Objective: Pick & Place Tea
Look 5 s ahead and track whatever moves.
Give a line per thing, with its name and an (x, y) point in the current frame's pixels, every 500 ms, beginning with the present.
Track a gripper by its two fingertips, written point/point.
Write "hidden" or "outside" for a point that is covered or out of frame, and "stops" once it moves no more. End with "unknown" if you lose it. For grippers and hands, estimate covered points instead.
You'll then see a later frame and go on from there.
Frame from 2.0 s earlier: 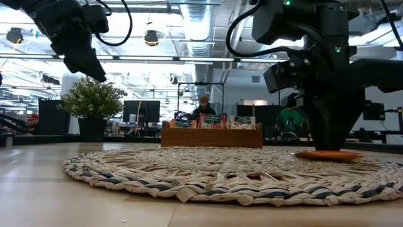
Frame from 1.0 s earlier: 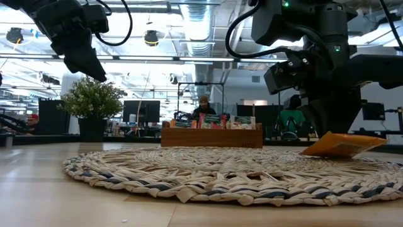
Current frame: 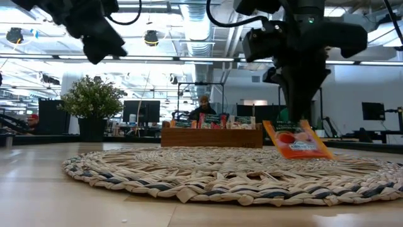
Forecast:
orange tea packet: (298, 139) (280, 152) (280, 152) (280, 152) (279, 152) (275, 152) (269, 148) (260, 138) (227, 90) (199, 54) (193, 47)
robot's left gripper: (127, 54)/(124, 44) (134, 70)/(132, 61) (137, 71)/(134, 61) (137, 71)/(134, 62) (137, 71)/(134, 62) (137, 72)/(134, 63) (136, 73)/(133, 64) (137, 73)/(135, 64) (153, 48)/(151, 37) (169, 27)/(170, 13) (189, 33)/(193, 21)
robot's right gripper: (293, 122)/(293, 122) (282, 107)/(282, 107) (266, 106)/(266, 106) (274, 120)/(267, 123) (277, 136)/(269, 137) (276, 158)/(268, 157) (272, 156)/(269, 156) (272, 145)/(272, 145) (240, 92)/(240, 92) (211, 53)/(211, 53) (207, 48)/(207, 48)

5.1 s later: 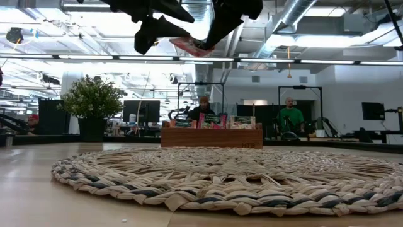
orange tea packet: (192, 47) (195, 48) (195, 48) (194, 48) (193, 47) (192, 49) (192, 51) (187, 73) (180, 100) (186, 114) (186, 119)
robot's left gripper: (191, 34)/(194, 22) (188, 36)/(191, 24) (182, 35)/(185, 24) (187, 38)/(190, 26) (192, 37)/(195, 25) (193, 34)/(193, 31) (193, 32)/(193, 32) (189, 57)/(189, 57) (177, 86)/(177, 86) (184, 100)/(184, 100) (183, 106)/(183, 106)
robot's right gripper: (207, 48)/(207, 48) (210, 48)/(210, 48) (210, 48)/(210, 48) (208, 46)/(208, 46) (208, 46)/(208, 46) (208, 46)/(208, 46) (208, 46)/(208, 46) (247, 49)/(244, 48) (287, 73)/(285, 71) (282, 33)/(284, 37) (280, 38)/(282, 42)

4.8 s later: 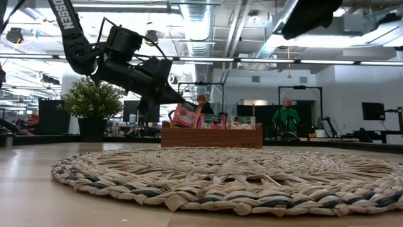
orange tea packet: (186, 116) (185, 124) (183, 127) (183, 128) (183, 128) (183, 128) (183, 129) (183, 130) stops
robot's left gripper: (184, 100)/(184, 100) (183, 108)/(183, 108) (181, 114)/(181, 114) (180, 116)/(181, 115) (181, 104)/(185, 101) (183, 104)/(187, 101) (183, 113)/(187, 112) (179, 119)/(182, 119) (189, 106)/(193, 106) (187, 120)/(190, 120) (187, 116)/(190, 117)

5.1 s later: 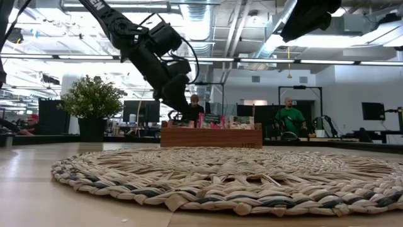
robot's left gripper: (188, 114)/(191, 114) (184, 72)/(188, 68) (155, 67)/(162, 58) (116, 78)/(121, 68) (104, 78)/(107, 67) (106, 75)/(109, 64) (110, 71)/(113, 60) (110, 71)/(113, 59) (112, 69)/(114, 57) (136, 32)/(138, 13) (177, 6)/outside
robot's right gripper: (282, 38)/(283, 42) (289, 40)/(289, 44) (383, 8)/(362, 22) outside outside outside outside outside outside outside (288, 25)/(288, 25)

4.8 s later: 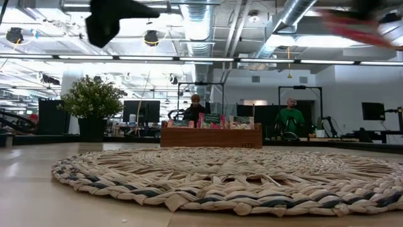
orange tea packet: (353, 28) (294, 32) (235, 36) (212, 41) (210, 45) (207, 47) (206, 49) (201, 57) (189, 77) (178, 96) (178, 107)
robot's left gripper: (161, 13)/outside (191, 22)/(195, 5) (198, 35)/(202, 20) (198, 34)/(202, 19) (199, 32)/(203, 17) (201, 34)/(203, 26) (202, 32)/(202, 32) (197, 45)/(197, 45) (189, 61)/(189, 61) (178, 80)/(178, 80) (185, 101)/(185, 101)
robot's right gripper: (361, 23)/(361, 23) (244, 28)/(244, 28) (223, 30)/(223, 30) (220, 37)/(220, 37) (219, 40)/(219, 40) (217, 41)/(217, 41) (214, 40)/(214, 40) (215, 37)/(215, 37) (266, 54)/(263, 53) (301, 26)/(298, 28) (311, 1)/(308, 7)

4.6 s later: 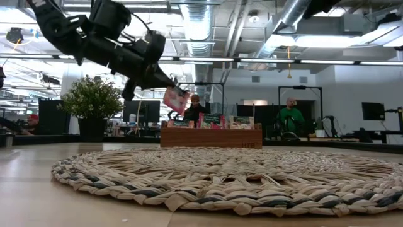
orange tea packet: (176, 100) (179, 109) (182, 118) (184, 127) stops
robot's left gripper: (175, 84)/(175, 84) (189, 103)/(189, 103) (189, 107)/(189, 107) (184, 113)/(184, 113) (183, 114)/(183, 114) (187, 110)/(187, 110) (183, 115)/(183, 115) (183, 114)/(183, 114) (186, 113)/(186, 113) (183, 112)/(186, 113) (181, 94)/(185, 94)
robot's right gripper: (306, 16)/(304, 20) (311, 3)/(309, 8) (312, 4)/(309, 10) (312, 4)/(310, 10) (312, 4)/(309, 10) (311, 3)/(308, 8) stops

